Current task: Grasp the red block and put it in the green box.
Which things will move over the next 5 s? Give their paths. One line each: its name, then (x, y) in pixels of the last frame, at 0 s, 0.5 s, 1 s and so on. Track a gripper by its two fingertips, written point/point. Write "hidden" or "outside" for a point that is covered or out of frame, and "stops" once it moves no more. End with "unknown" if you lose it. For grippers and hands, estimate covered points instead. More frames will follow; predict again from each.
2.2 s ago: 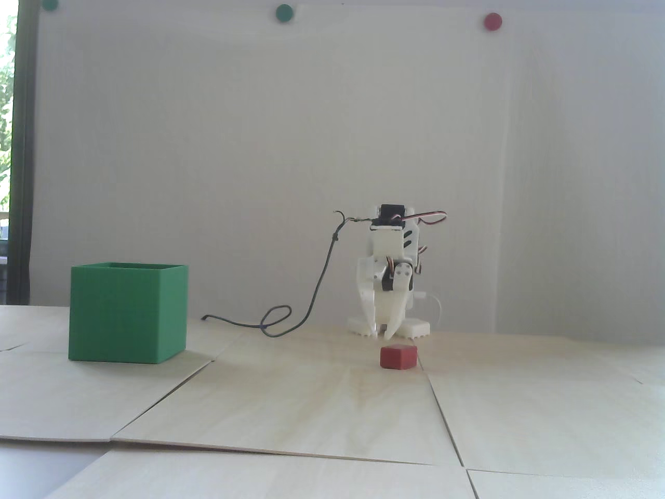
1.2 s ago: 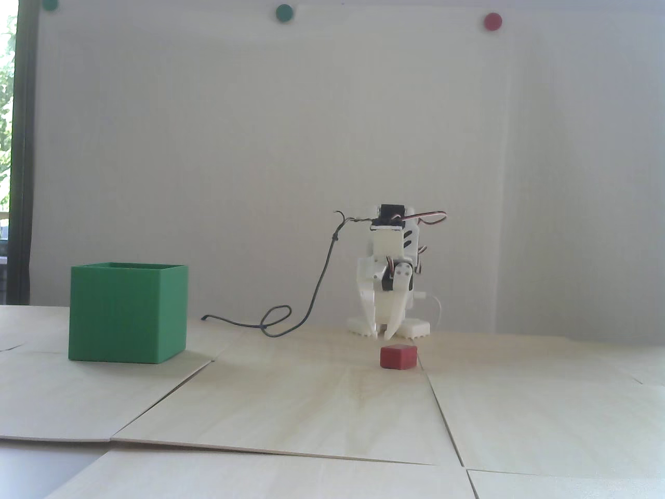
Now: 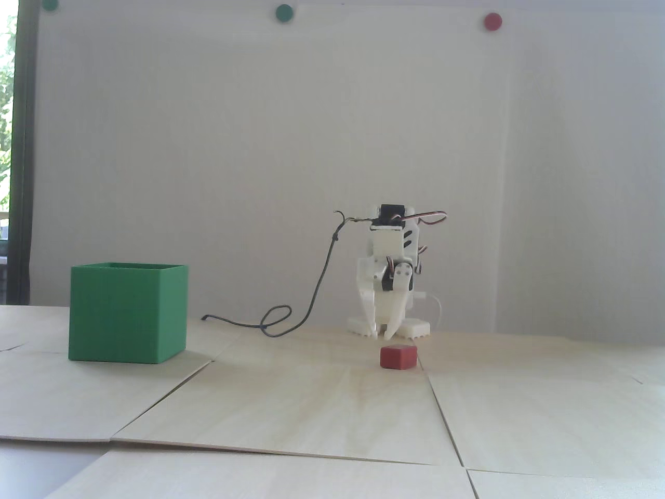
gripper: (381, 334)/(381, 334) (381, 334)/(381, 334) (381, 334)/(381, 334) (381, 334)/(381, 334) (384, 334)/(384, 334) (412, 300)/(412, 300) (439, 268)/(439, 268) (444, 253)/(444, 253) (435, 272)/(435, 272) (421, 301)/(421, 301) (429, 325)/(430, 325)

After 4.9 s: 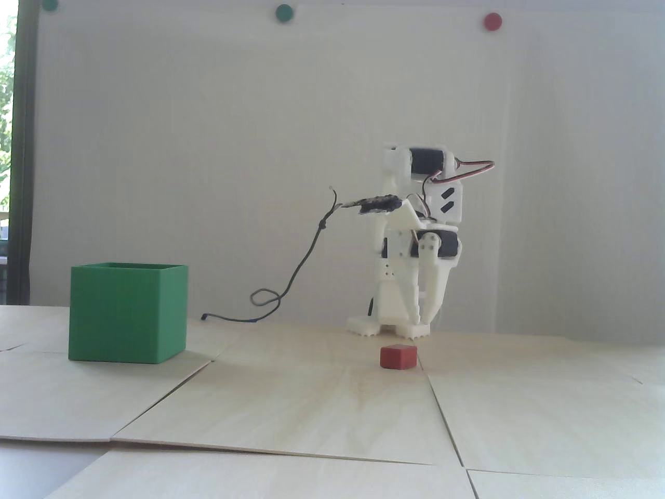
red block: (399, 357) (399, 357) (399, 357) (399, 357) (397, 356) (388, 354) (388, 354) (388, 354) (387, 354) (377, 340) (347, 270)
gripper: (424, 324)/(424, 324) (442, 334)/(443, 334) (408, 335)/(409, 335) (401, 336)/(409, 337) (400, 343)/(431, 348) (399, 361)/(430, 368) (379, 360)/(403, 366) (371, 360)/(392, 366) (384, 360)/(408, 367) (383, 359)/(388, 360) (372, 281)/(375, 282)

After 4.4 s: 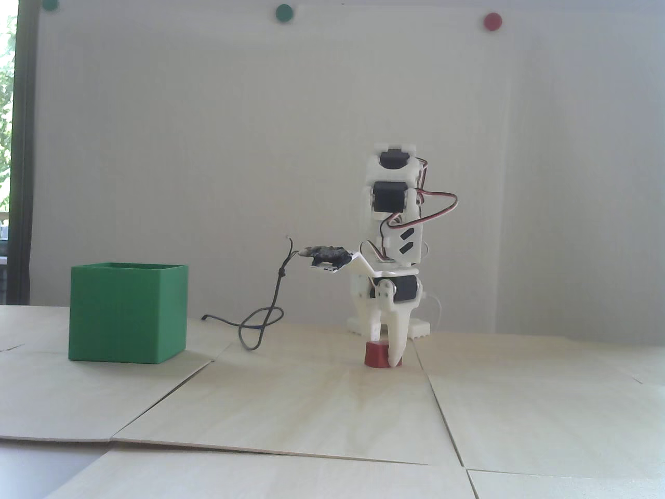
red block: (383, 354) (353, 284) (322, 213) (236, 201) (194, 198) (183, 176) (149, 191) (115, 207) (127, 230) (138, 252) hidden
gripper: (383, 359)/(388, 360) (379, 305)/(383, 306) (307, 218)/(308, 215) (219, 202)/(218, 199) (188, 199)/(187, 196) (194, 164)/(194, 160) (171, 190)/(171, 186) (114, 205)/(113, 201) (111, 214)/(110, 210) (133, 201)/(132, 197) (152, 206)/(152, 189)

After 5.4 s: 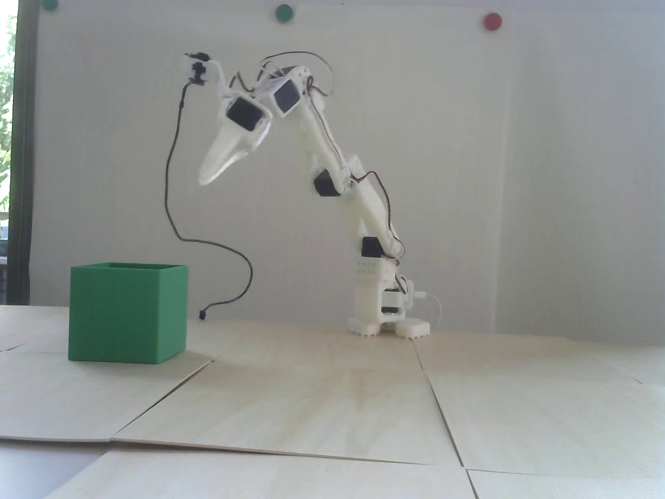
gripper: (213, 178)/(213, 178) (342, 149)/(342, 149) (428, 250)/(428, 250) (449, 333)/(449, 333) (409, 347)/(409, 347) (399, 344)/(399, 344) (398, 344)/(398, 344) (393, 353)/(393, 353) stops

